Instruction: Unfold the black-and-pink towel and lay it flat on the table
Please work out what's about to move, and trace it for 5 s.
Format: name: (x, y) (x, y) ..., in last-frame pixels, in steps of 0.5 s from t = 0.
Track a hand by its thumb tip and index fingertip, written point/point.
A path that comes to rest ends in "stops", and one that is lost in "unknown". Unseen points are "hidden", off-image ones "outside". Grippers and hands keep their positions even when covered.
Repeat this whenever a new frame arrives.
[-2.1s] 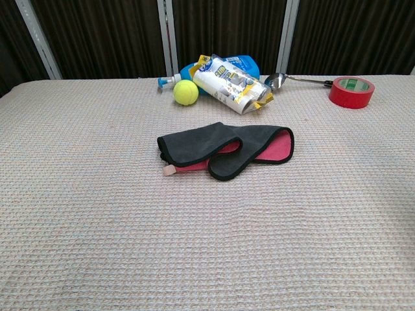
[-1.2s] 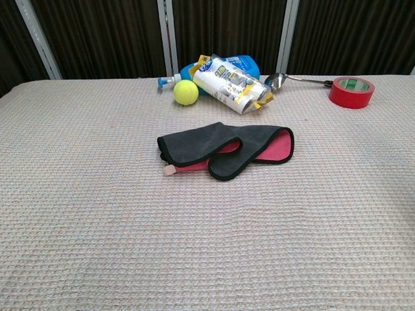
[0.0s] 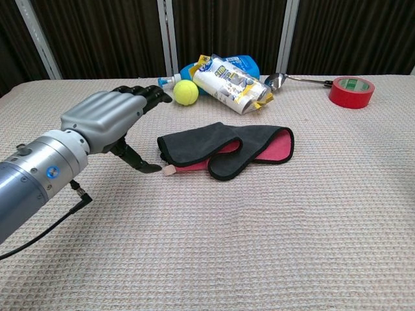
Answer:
black-and-pink towel: (225, 149) (225, 149) (225, 149) (225, 149) (225, 149) (225, 148) (225, 148) (222, 146) (219, 136) (223, 118) (231, 100)
left robot hand: (161, 168)/(172, 100) (184, 173)/(195, 114) (193, 176)/(205, 120) (200, 164)/(210, 110) (197, 154)/(205, 109) (191, 158)/(187, 140) (186, 149)/(179, 137) (184, 127)/(177, 121) (201, 87)/(193, 82) (230, 43)/(223, 37) (248, 13)/(242, 9)

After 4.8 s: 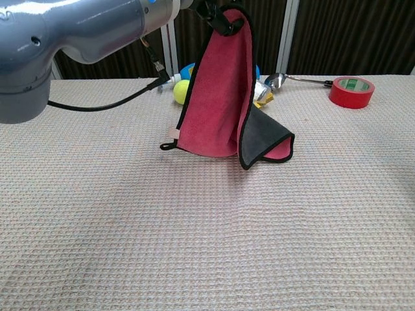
black-and-pink towel: (227, 104) (238, 93) (272, 87) (297, 88) (305, 90) (309, 87) stops
left robot hand: (243, 21)/(237, 16) (254, 3)/(249, 0) outside outside (339, 3)/(333, 0) (336, 1)/(330, 0) outside outside outside outside outside
right robot hand: outside outside outside (392, 121)/(399, 63) (359, 127)/(359, 94) (369, 124)/(371, 97) (389, 125)/(394, 92) (381, 126)/(385, 95) (360, 136)/(362, 116) (347, 136)/(354, 121) (338, 133)/(348, 126)

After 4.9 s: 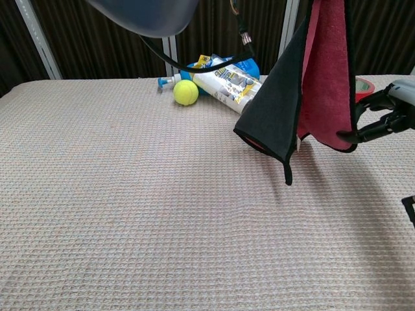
black-and-pink towel: (305, 87) (306, 86) (307, 85) (303, 82) (311, 80) (304, 72) (296, 66) (290, 67) (287, 71) (291, 79) (295, 92)
left robot hand: outside outside outside (305, 2)/(299, 0) (286, 8)/(280, 2) (271, 4)/(266, 1) (260, 1)/(254, 0) (261, 8)/(256, 4) (268, 15)/(263, 9) (270, 31)/(264, 25) (267, 55)/(260, 49)
right robot hand: (337, 133)/(348, 126) (342, 131)/(351, 126) (352, 124)/(359, 121) (362, 108)/(369, 104) (380, 69)/(386, 65) (382, 35)/(388, 31) (377, 18)/(383, 12) (361, 19)/(367, 14) (349, 22)/(355, 17) (354, 36)/(361, 32) (371, 64)/(378, 59)

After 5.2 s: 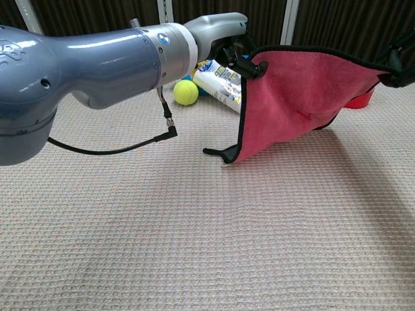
black-and-pink towel: (296, 98) (303, 111) (300, 130) (293, 146) (290, 159) (289, 170) (289, 183) (289, 194) (288, 202) (289, 210) (290, 220)
left robot hand: (267, 64)/(259, 59) (263, 79)/(255, 72) (254, 95)/(248, 89) (239, 118)/(231, 114) (230, 133)/(220, 130) (227, 146)/(215, 141) (229, 181)/(219, 176) (229, 208)/(219, 200) (227, 226)/(217, 217) (224, 245)/(219, 231) (222, 268)/(228, 241)
right robot hand: (378, 76)/(386, 71) (394, 102)/(405, 96) (411, 133)/(414, 127) (405, 159)/(414, 151) (402, 179)/(412, 168) (398, 194)/(409, 184) (404, 212)/(412, 200) (408, 233)/(414, 219) (406, 246)/(413, 231) (408, 255)/(405, 232) (413, 257)/(384, 214)

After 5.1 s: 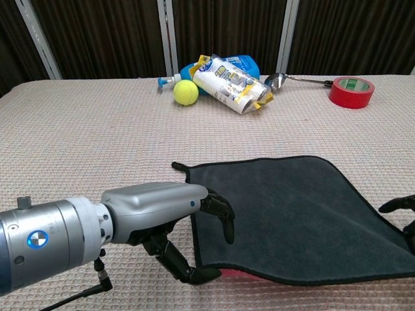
black-and-pink towel: (290, 222) (294, 234) (294, 235) (294, 236) (294, 236) (294, 236) (294, 236) (294, 236) stops
left robot hand: (221, 273)/(230, 243) (207, 282)/(234, 209) (198, 282)/(230, 192) (198, 266)/(230, 180) (191, 216)/(217, 155) (176, 224)/(226, 211) (196, 286)/(247, 278) (199, 310)/(245, 309) (188, 310)/(234, 307) (187, 307)/(239, 275) (174, 272)/(220, 182)
right robot hand: (414, 258)/(379, 210) (414, 249)/(388, 199) (414, 249)/(389, 194) outside outside outside outside outside outside outside outside

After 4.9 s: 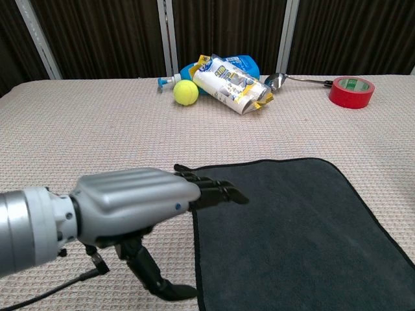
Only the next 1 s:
left robot hand: (197, 293)/(248, 201) (79, 188)/(108, 103) outside

